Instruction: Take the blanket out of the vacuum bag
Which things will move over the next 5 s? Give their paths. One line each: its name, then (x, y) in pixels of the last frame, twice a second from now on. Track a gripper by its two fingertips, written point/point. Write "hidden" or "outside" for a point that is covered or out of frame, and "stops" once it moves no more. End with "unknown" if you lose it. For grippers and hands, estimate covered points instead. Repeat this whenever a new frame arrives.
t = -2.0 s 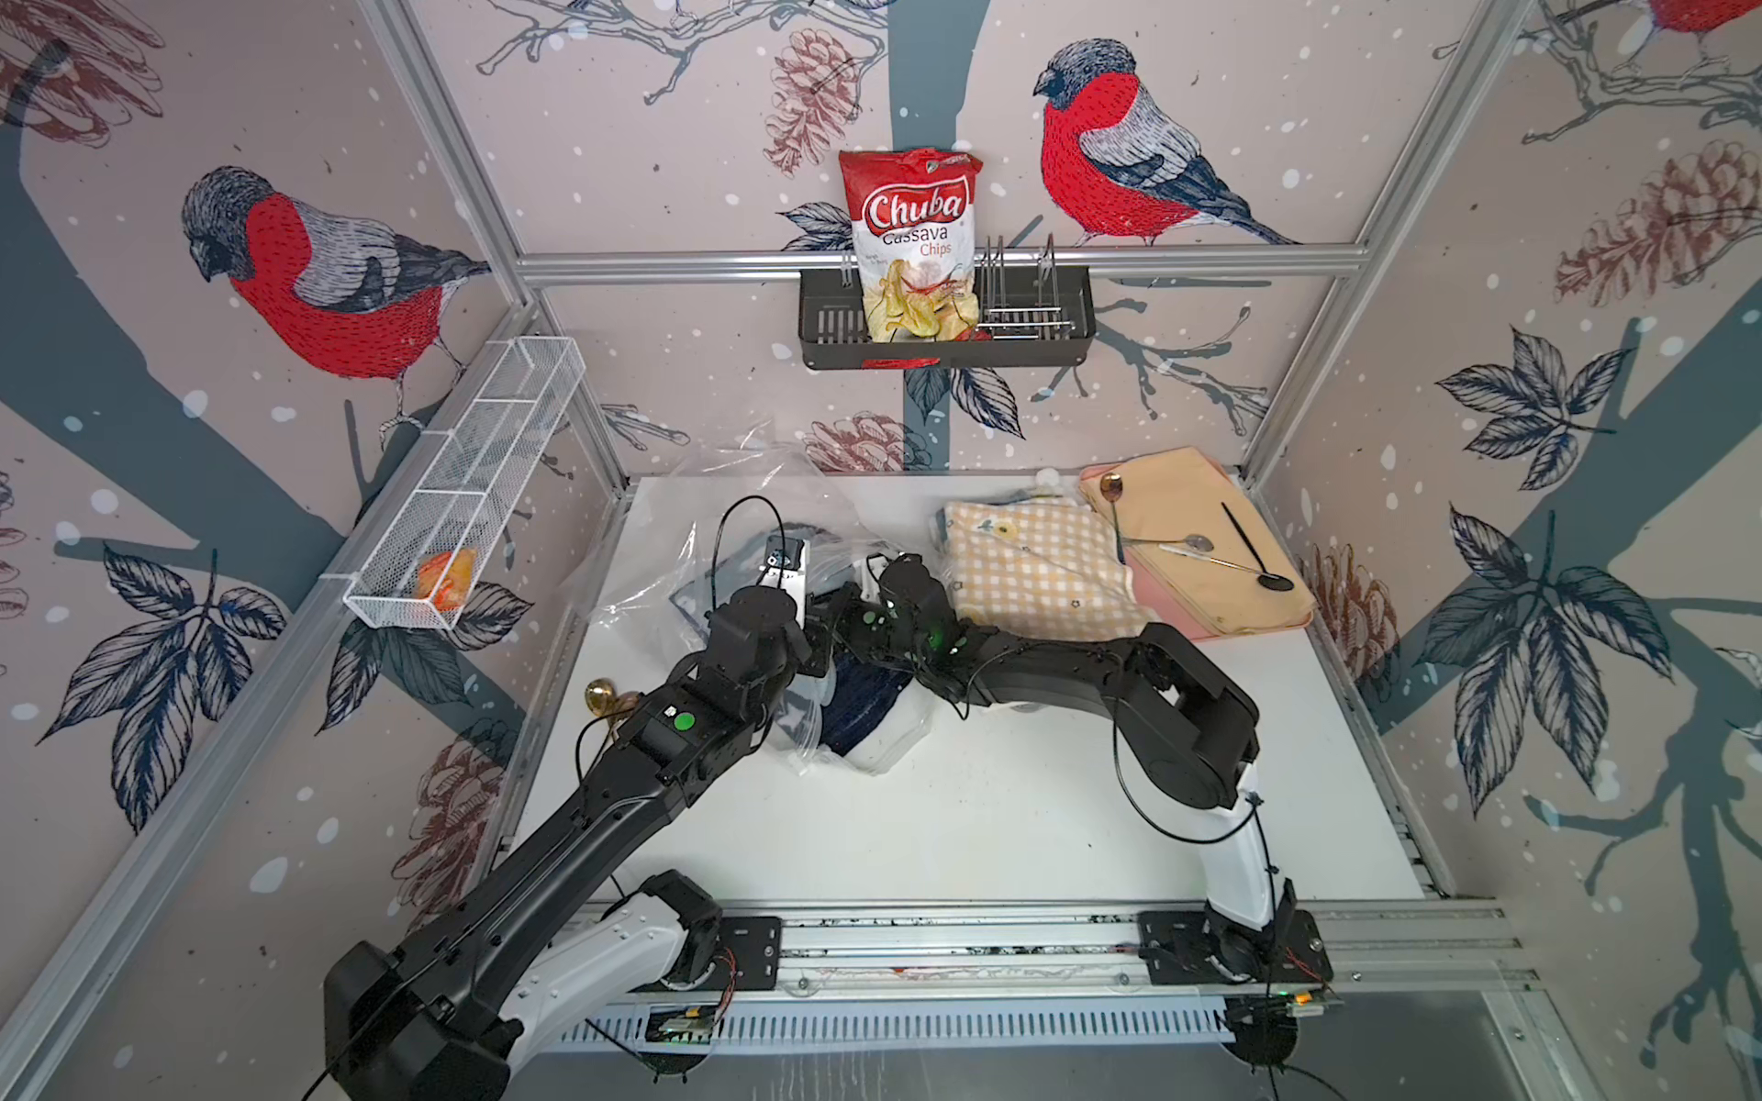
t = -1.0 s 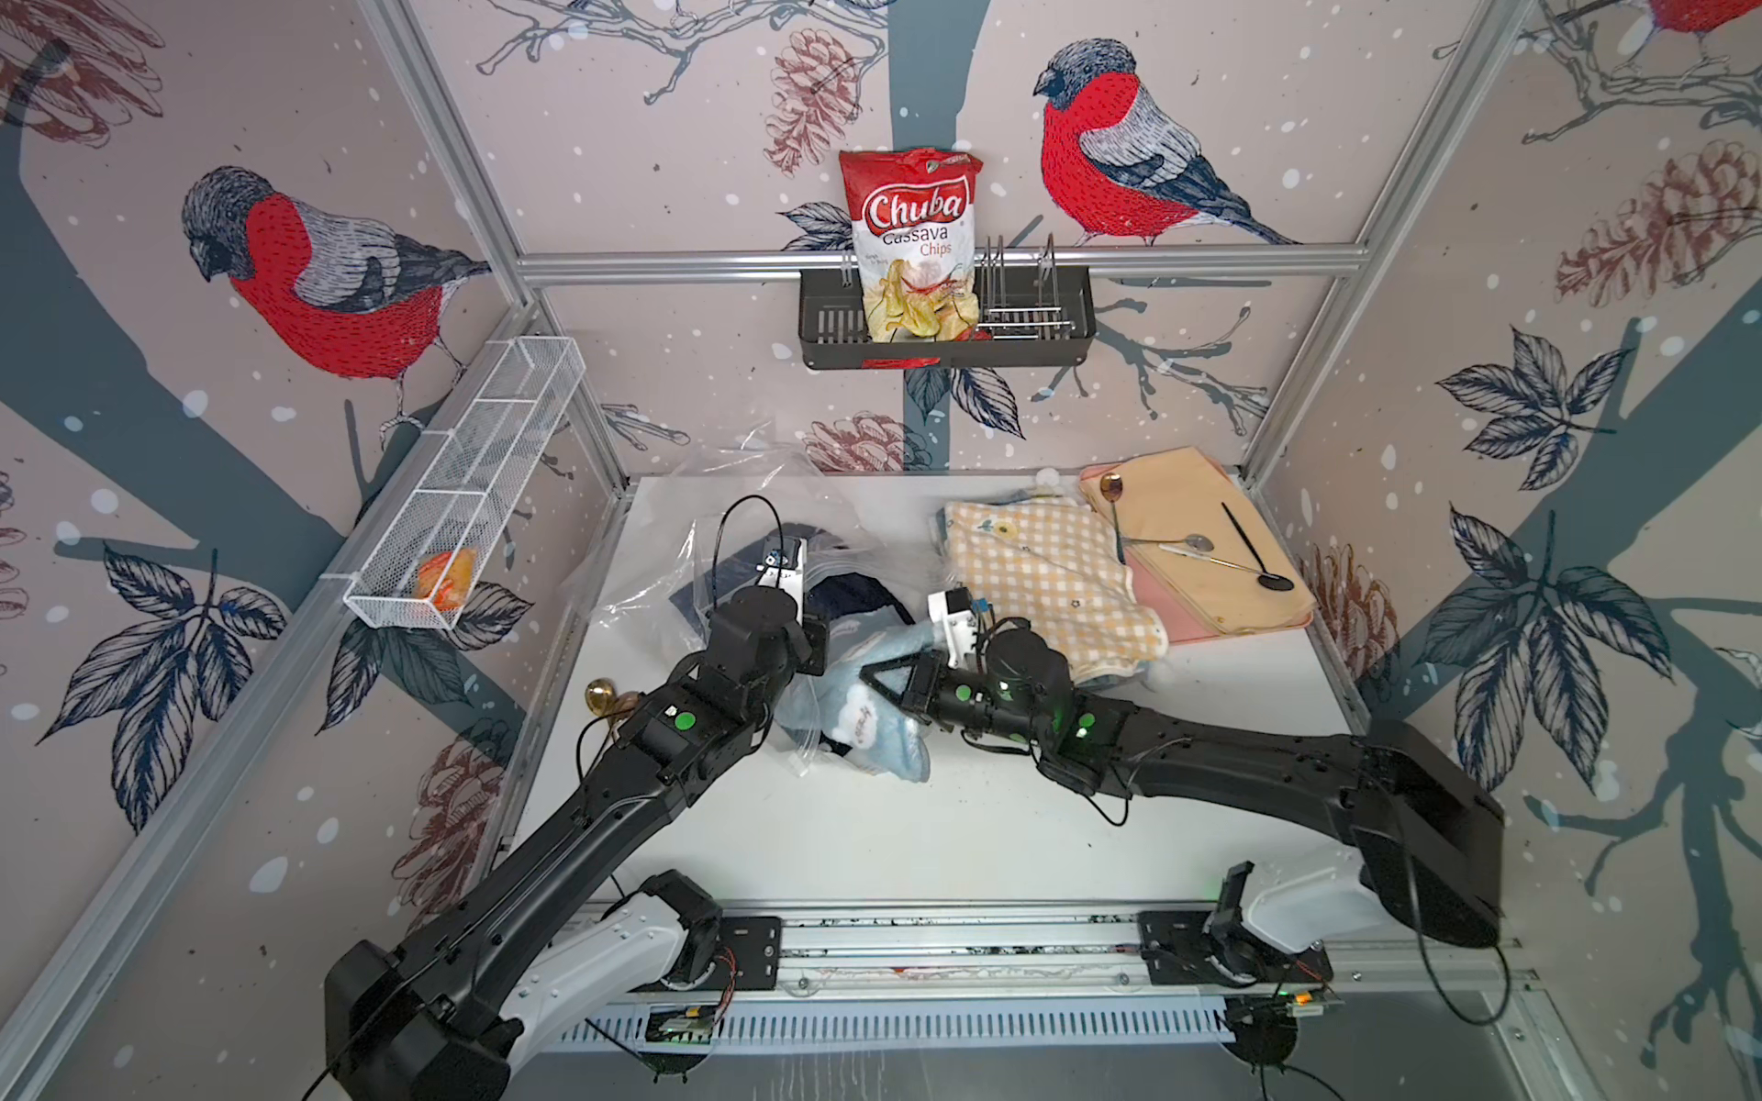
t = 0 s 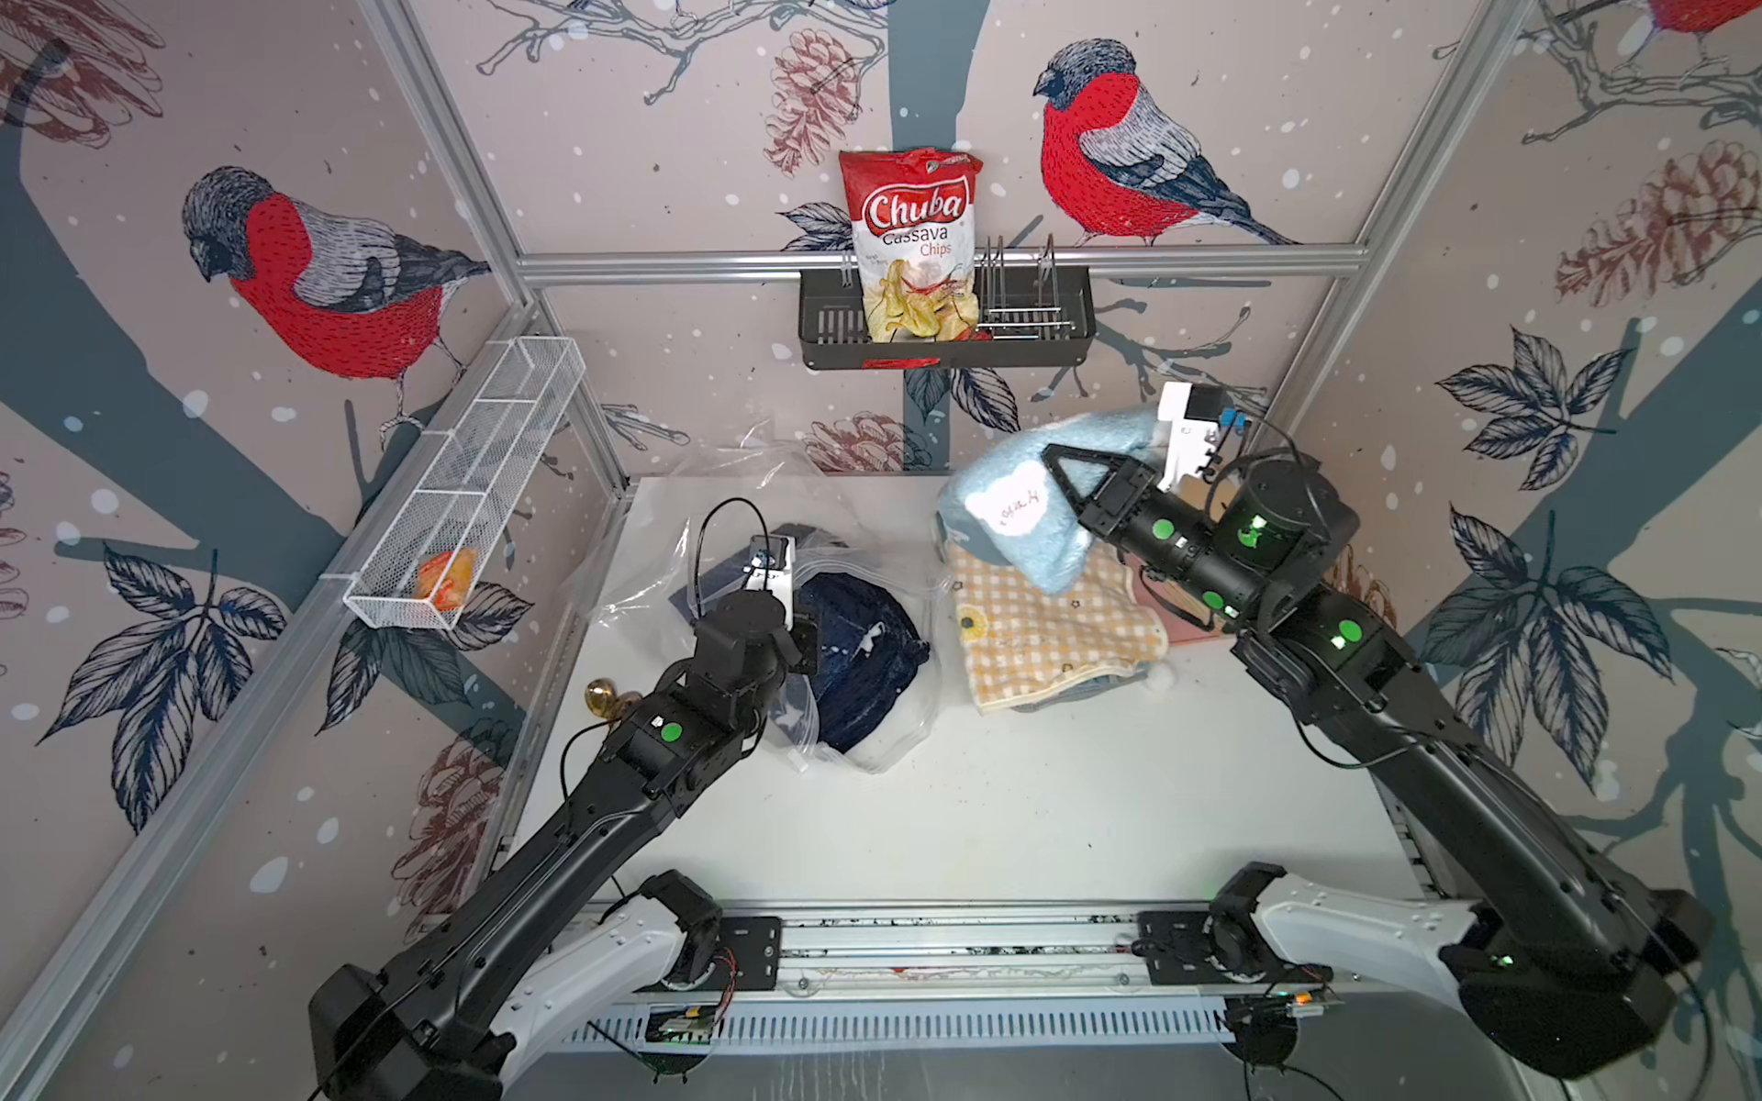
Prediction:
light blue bear-print blanket: (1043, 495) (1057, 484) (1030, 512) (1024, 553) (1041, 589) (1039, 587) (1038, 586) (1034, 584) (1025, 582) stops
robot's right gripper: (1046, 451)/(1047, 452) (1073, 433)/(1075, 435) (1033, 520)/(1034, 521) (1055, 544)/(1056, 546) (1076, 618)/(1098, 653) (1053, 638)/(1059, 639) (1014, 658)/(1062, 648) (1048, 648)/(1050, 647) (996, 625)/(998, 625) (962, 627)/(1003, 623) (1102, 605)/(1141, 624)

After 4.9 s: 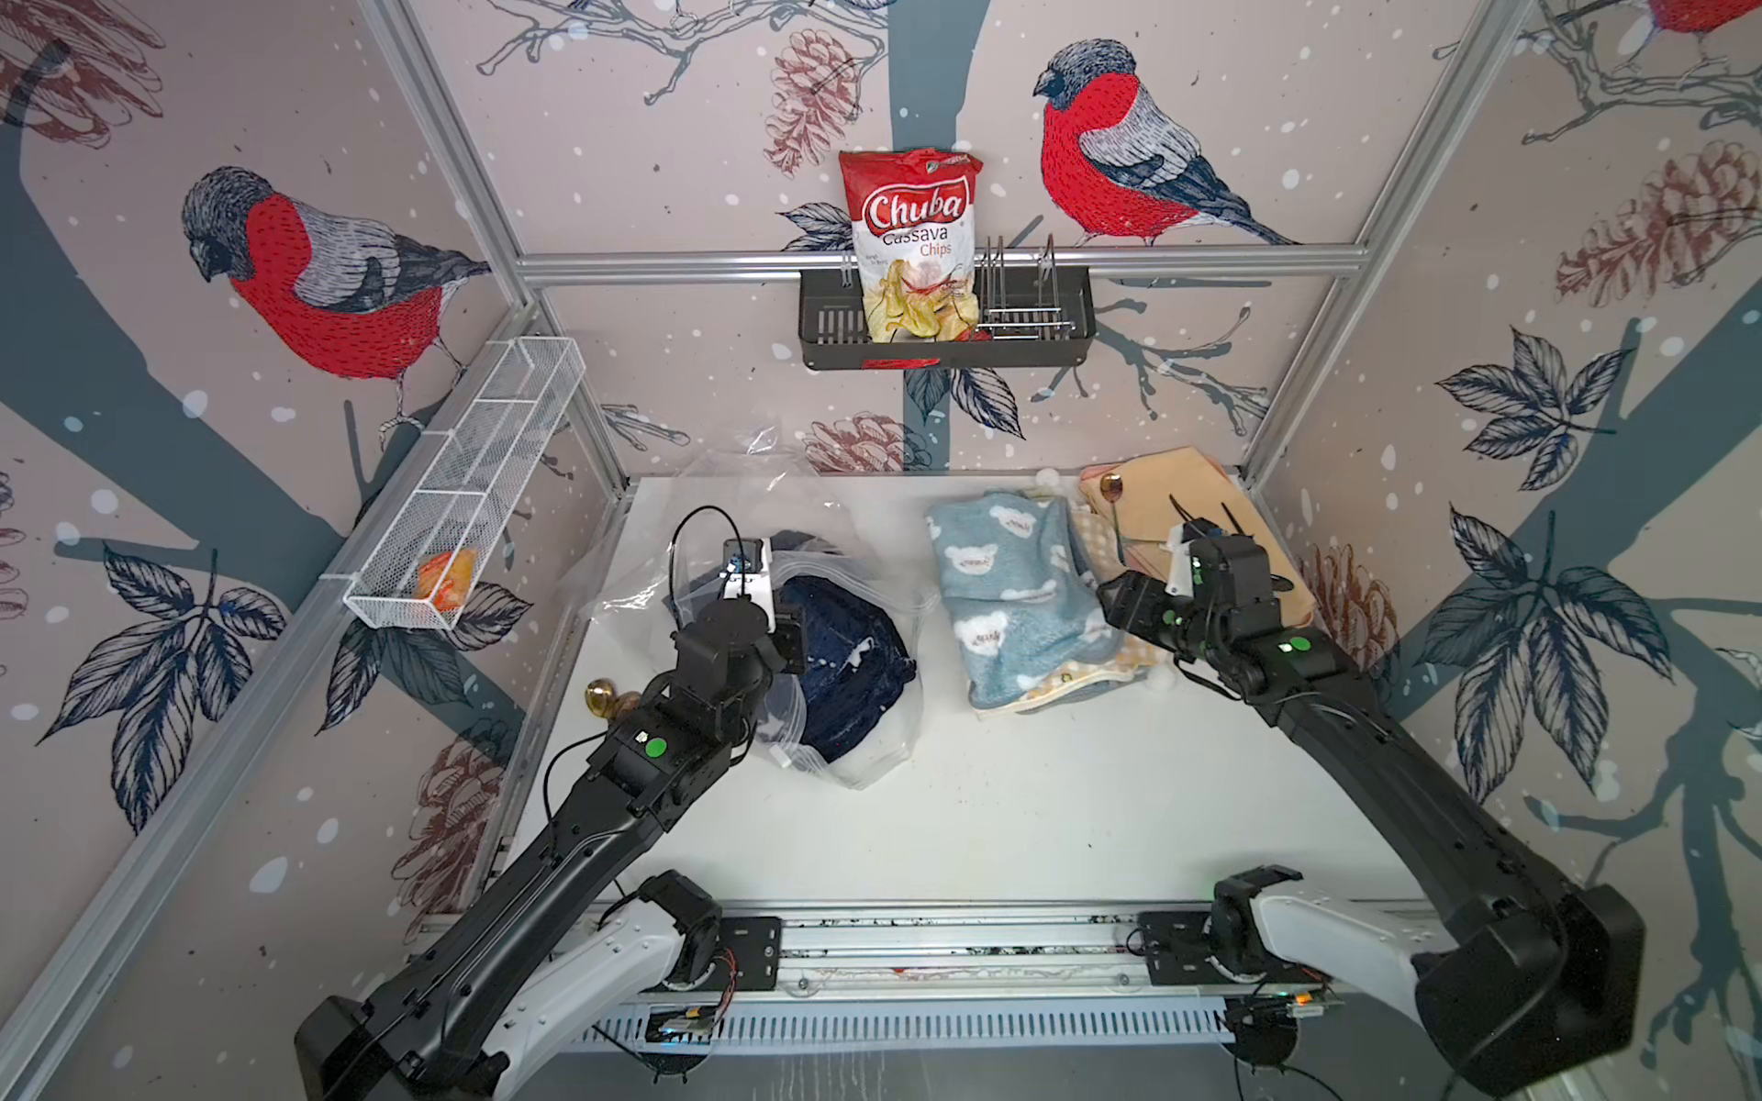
robot's right gripper: (1096, 591)/(1137, 609) (1086, 626)/(1098, 633) (1118, 636)/(1120, 637) (1121, 596)/(1153, 615) (1077, 522)/(1095, 532) (1063, 493)/(1065, 494) (1052, 479)/(1065, 484) (1018, 486)/(1042, 491) (999, 579)/(1008, 581) (927, 647)/(944, 646) (891, 662)/(908, 663)

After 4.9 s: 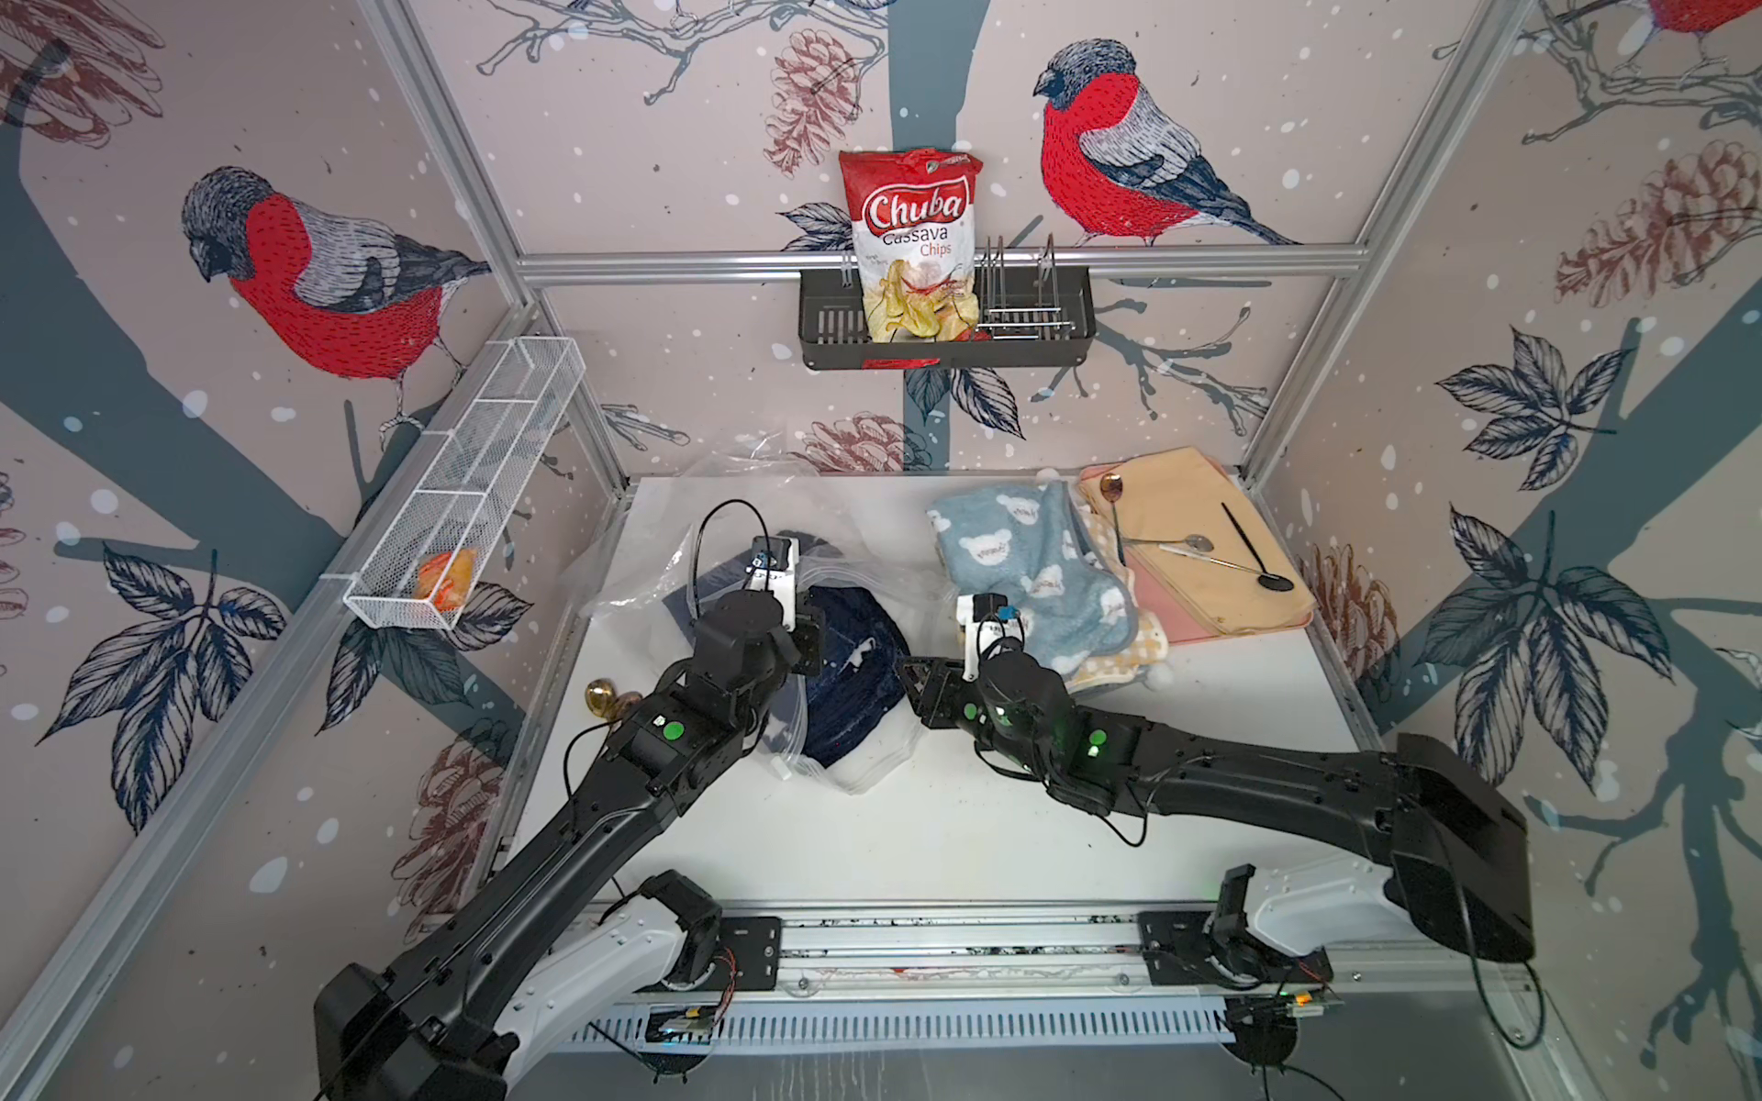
robot's right gripper: (895, 662)/(913, 663) (881, 664)/(887, 666) (856, 687)/(865, 689) (844, 693)/(860, 699) (848, 717)/(868, 731) (847, 710)/(860, 720) (836, 685)/(838, 686) (856, 714)/(879, 734) (831, 685)/(850, 710) (823, 673)/(835, 689) (818, 663)/(819, 664)

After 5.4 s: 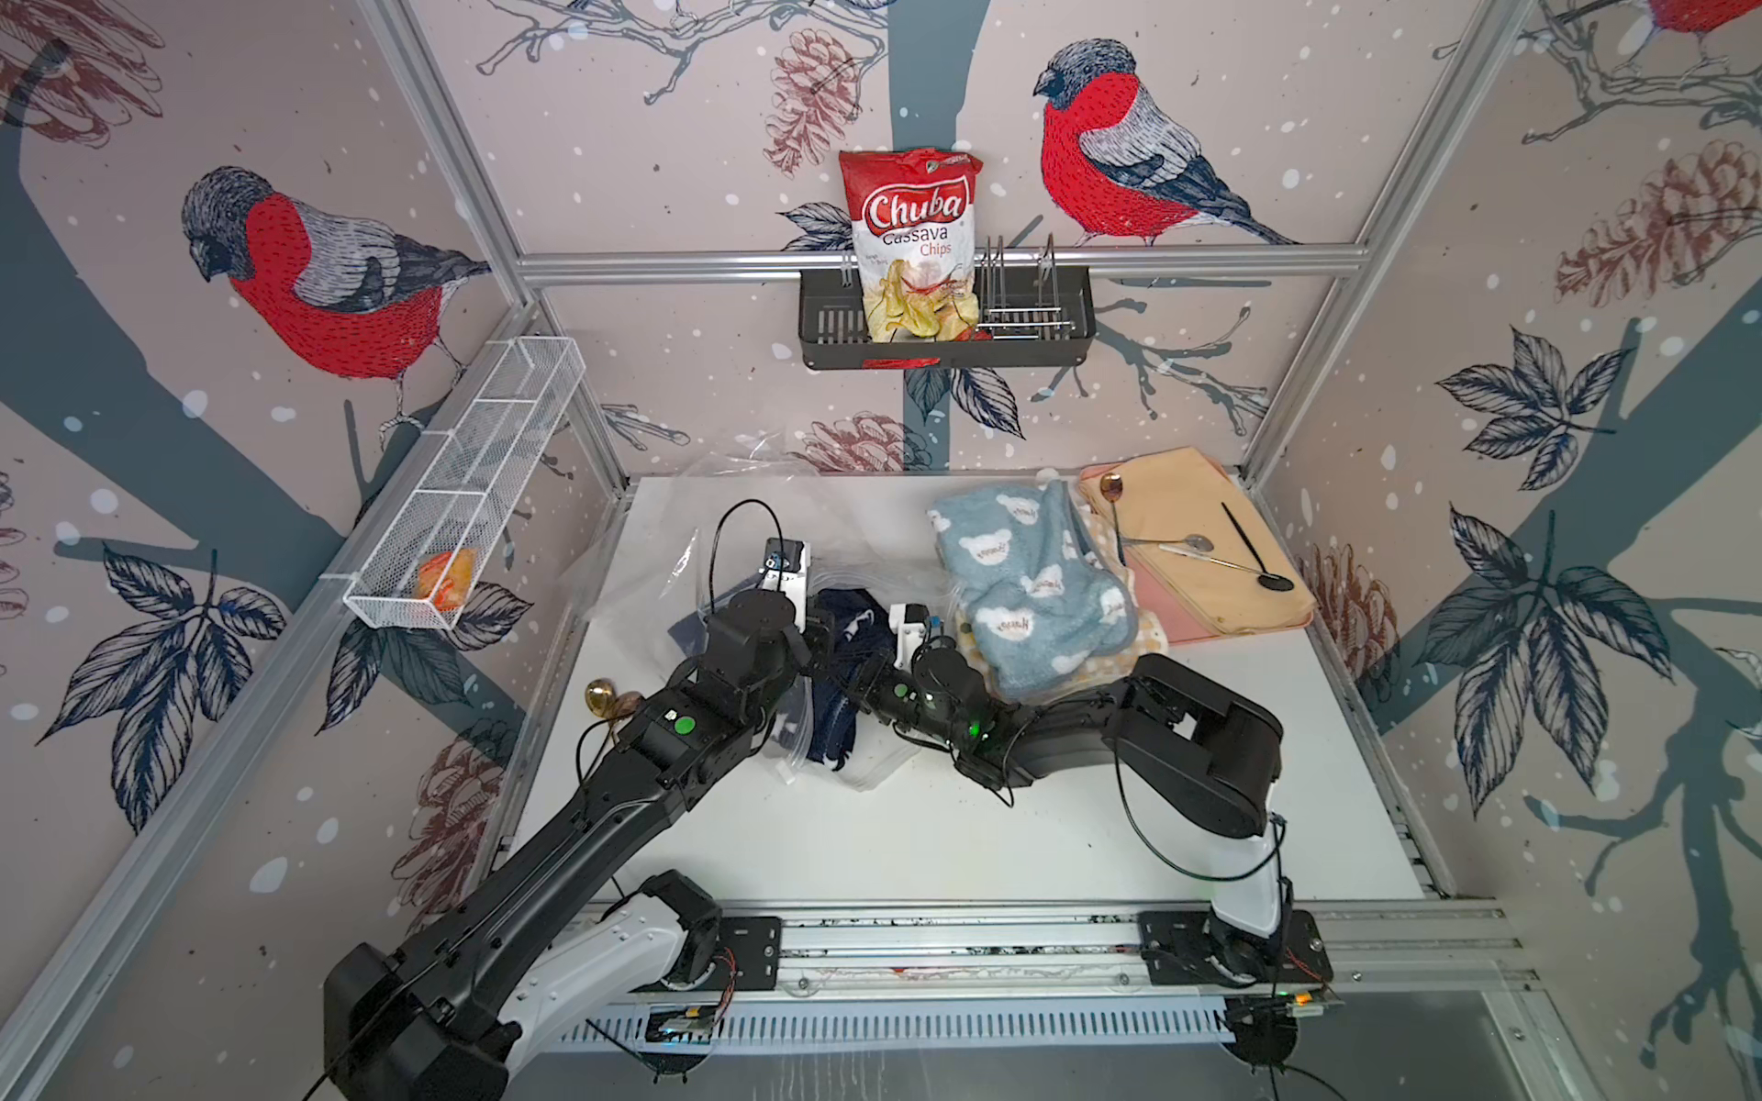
navy star-print blanket: (796, 658) (834, 673) (874, 677) (904, 642) (983, 579) (1070, 512) (1061, 484) (1028, 541) (1036, 560) (1043, 582) (1041, 584)
robot's left gripper: (813, 598)/(815, 598) (809, 597)/(811, 597) (801, 593)/(803, 594) (791, 590)/(792, 590) (782, 588)/(784, 588) (784, 588)/(786, 589) (787, 590)/(789, 590) (789, 589)/(790, 589) (788, 589)/(790, 589) (791, 589)/(794, 589) (766, 585)/(768, 585)
robot's right gripper: (822, 660)/(824, 661) (838, 648)/(839, 649) (869, 653)/(870, 654) (903, 579)/(904, 580) (1003, 492)/(1003, 492) (1114, 445)/(1115, 446) (1103, 324)/(1104, 326) (1041, 526)/(1041, 528) (1050, 552)/(1053, 558) (1117, 630)/(1138, 656) (984, 614)/(1018, 612)

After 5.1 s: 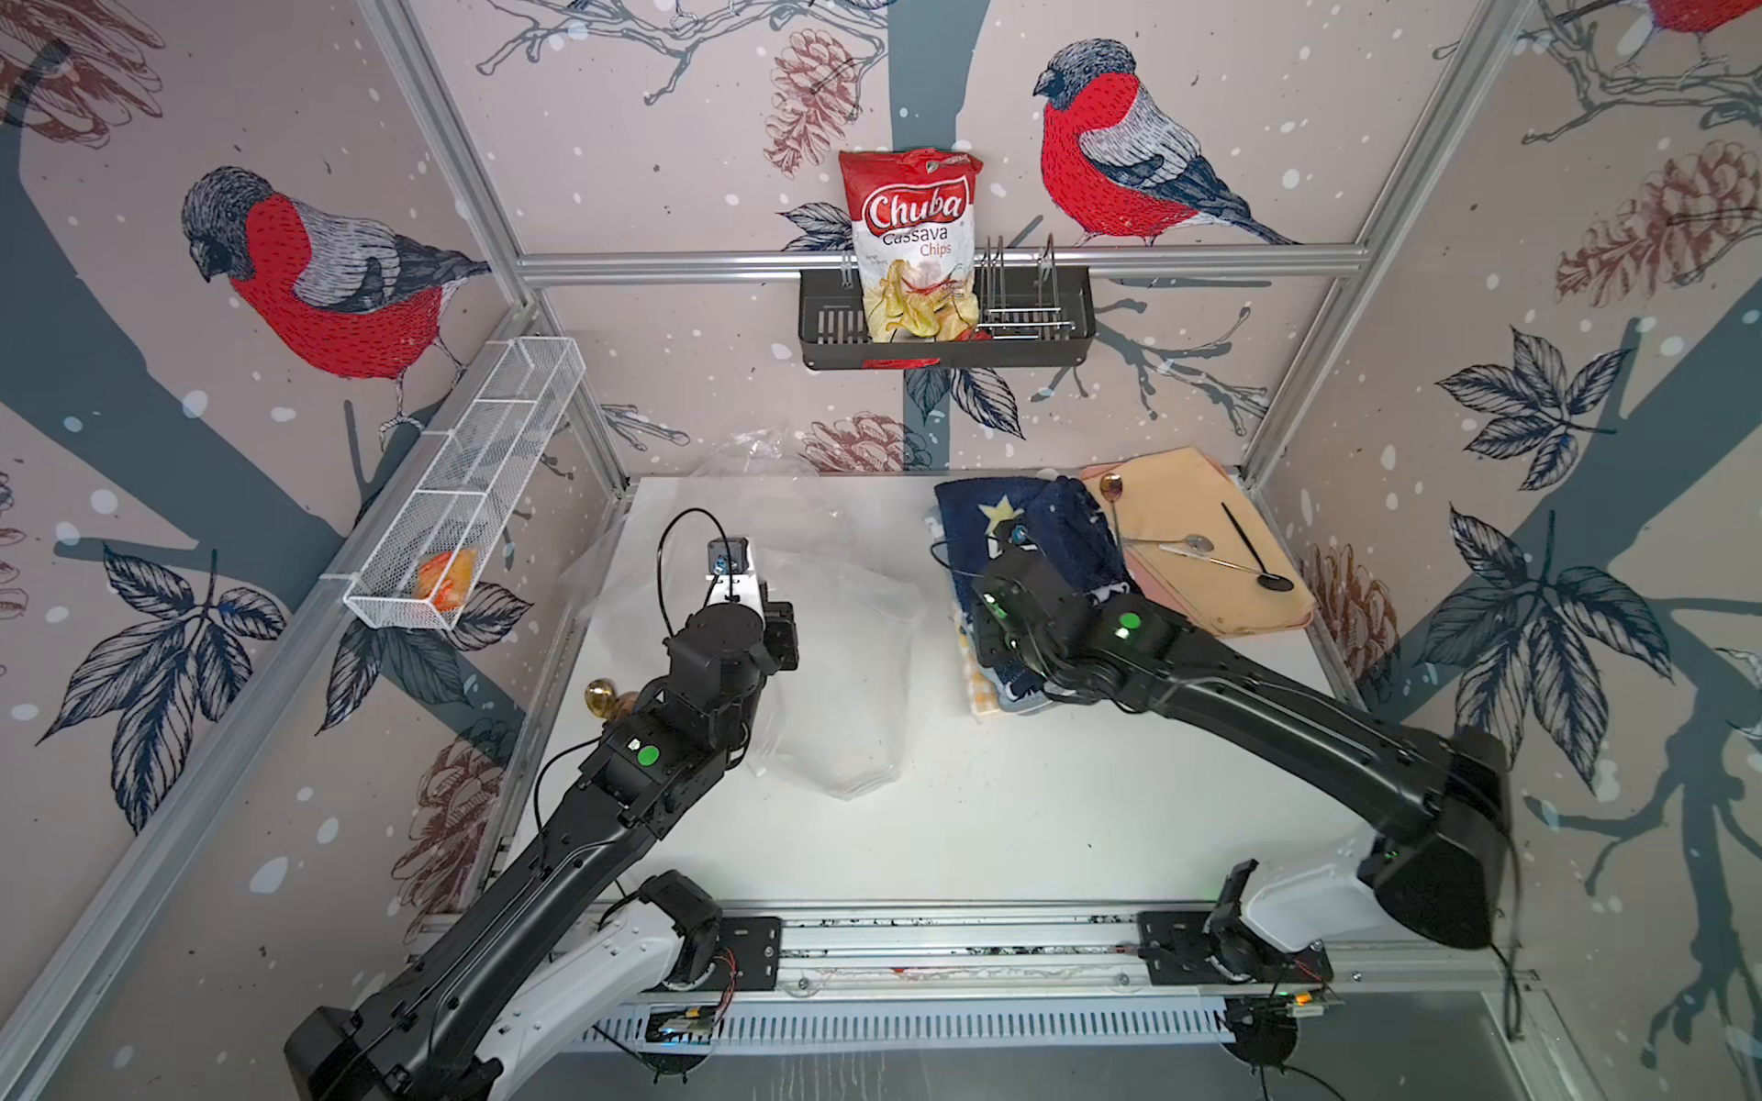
robot's left gripper: (762, 584)/(763, 584) (766, 586)/(767, 586) (770, 587)/(773, 587) (775, 588)/(777, 588) (779, 590)/(785, 590) (782, 590)/(790, 591) (784, 591)/(791, 591) (786, 591)/(792, 592) (788, 592)/(795, 592) (800, 592)/(865, 614) (784, 563)/(785, 563)
robot's right gripper: (975, 615)/(1011, 610) (995, 656)/(1043, 639) (1027, 635)/(1031, 634) (1014, 611)/(1017, 610) (1014, 594)/(1055, 593) (1105, 592)/(1137, 610) (1087, 609)/(1100, 617) (1123, 579)/(1124, 580) (1129, 593)/(1158, 611) (1112, 566)/(1152, 586) (1132, 557)/(1168, 582)

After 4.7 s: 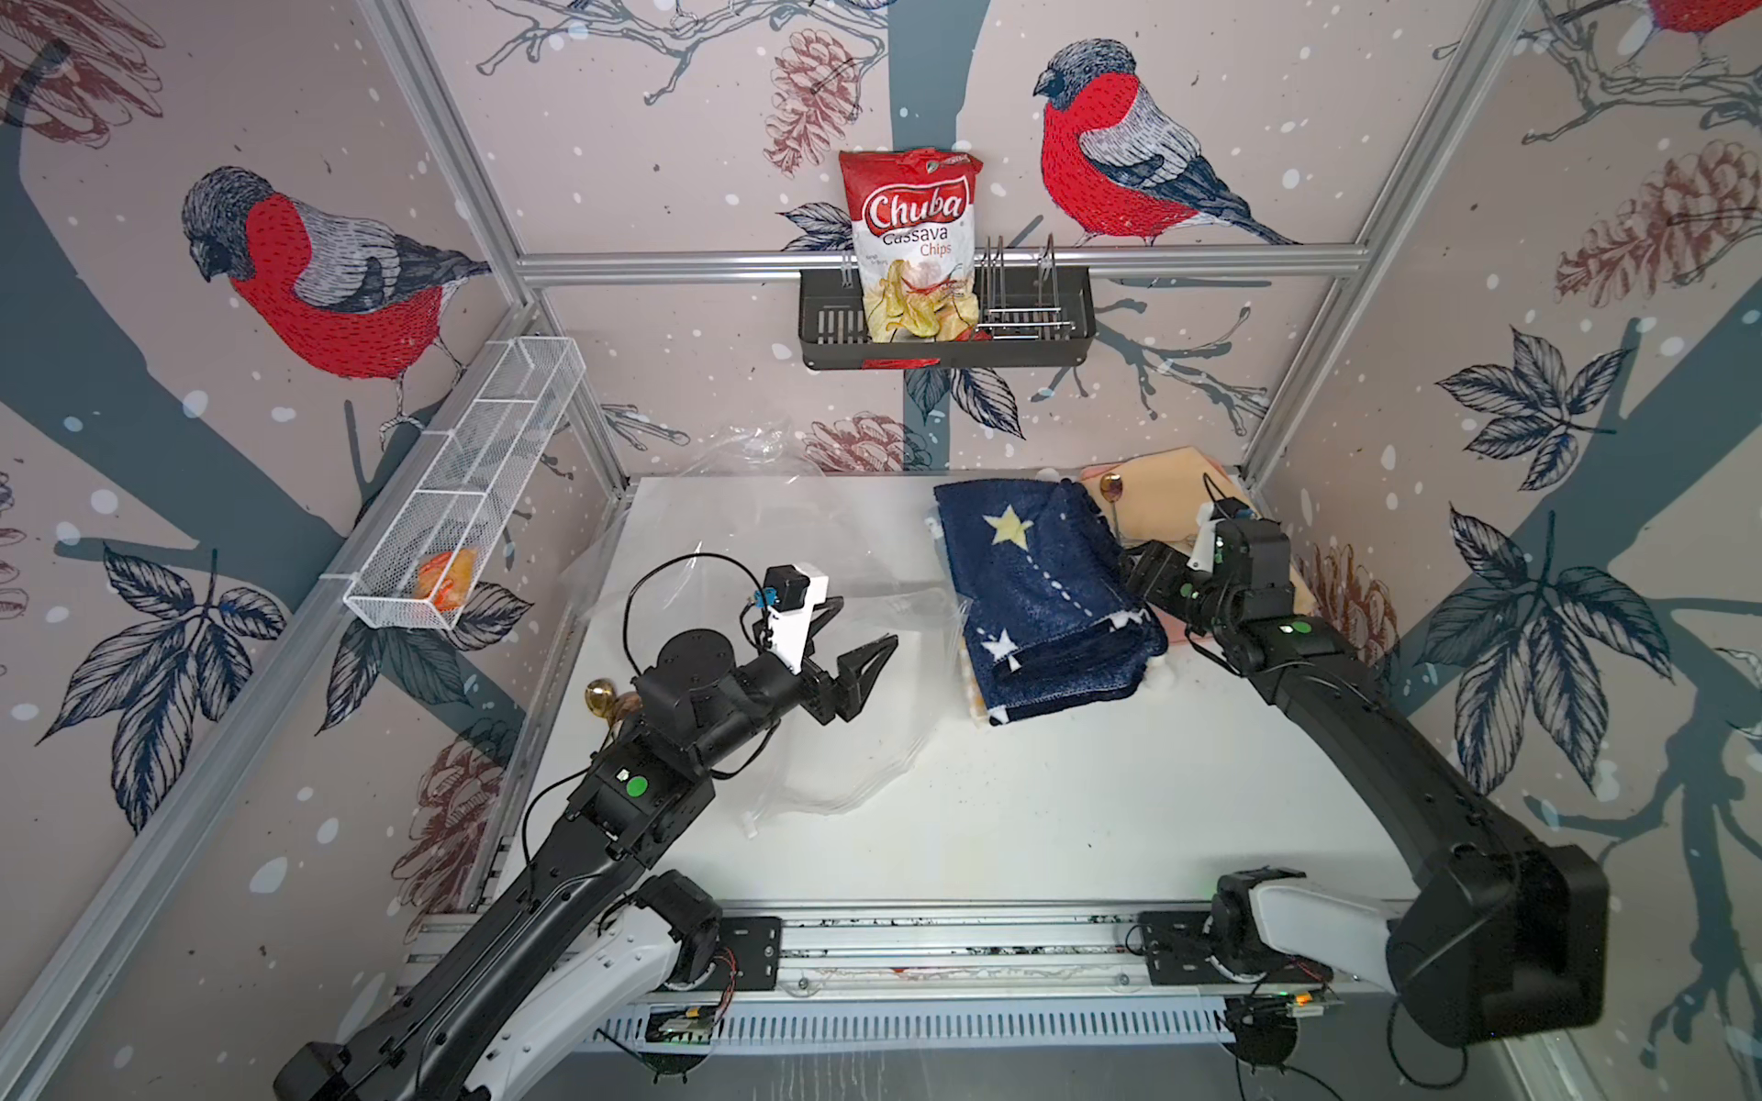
robot's left gripper: (844, 601)/(893, 638) (712, 595)/(716, 592) (675, 669)/(676, 667) (732, 617)/(733, 616) (720, 539)/(721, 538) (690, 576)/(752, 546) (660, 646)/(733, 629) (641, 632)/(718, 610) (644, 622)/(715, 602) (654, 632)/(722, 615) (660, 629)/(729, 614)
robot's right gripper: (1123, 555)/(1163, 578) (1114, 562)/(1148, 585) (1100, 582)/(1126, 601) (1073, 593)/(1098, 610) (1051, 584)/(1076, 602) (1138, 530)/(1176, 563) (1164, 586)/(1233, 610) (1165, 594)/(1235, 613) (1180, 626)/(1253, 645) (1182, 627)/(1255, 648) (1189, 605)/(1258, 629)

